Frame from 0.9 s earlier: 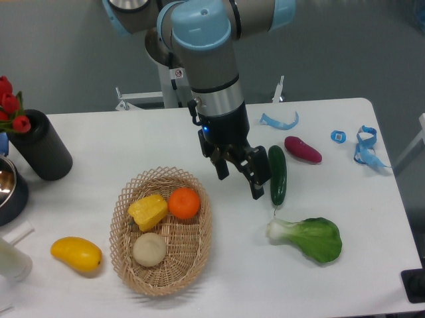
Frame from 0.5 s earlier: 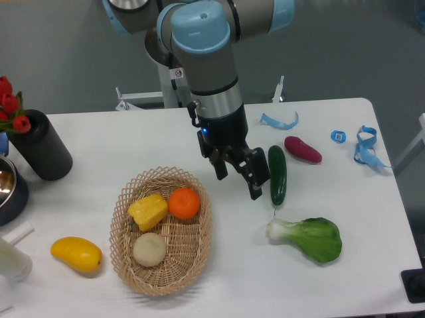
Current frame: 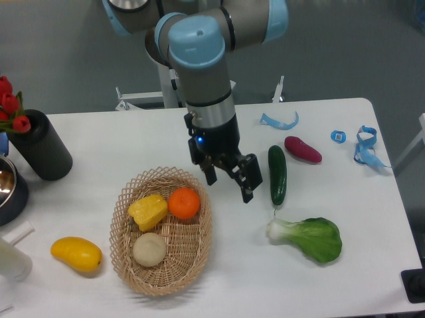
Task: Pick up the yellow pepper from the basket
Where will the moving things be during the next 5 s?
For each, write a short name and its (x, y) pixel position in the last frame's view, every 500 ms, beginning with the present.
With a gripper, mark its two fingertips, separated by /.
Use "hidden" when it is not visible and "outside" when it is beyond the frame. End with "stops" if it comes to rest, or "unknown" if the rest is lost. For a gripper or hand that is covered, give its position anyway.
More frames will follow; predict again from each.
yellow bell pepper: (148, 212) (148, 212) (148, 212) (148, 212) (148, 212) (148, 212) (147, 212) (145, 217) (158, 235) (189, 249) (220, 252)
gripper: (249, 198)/(215, 182) (219, 220)/(185, 204) (185, 215)/(156, 196) (176, 218)/(149, 198) (167, 218)/(141, 197) (163, 216)/(138, 194) (159, 218)/(139, 200) (153, 217)/(145, 210) (164, 234)/(154, 227) (209, 247)/(194, 241) (234, 250)/(218, 245)

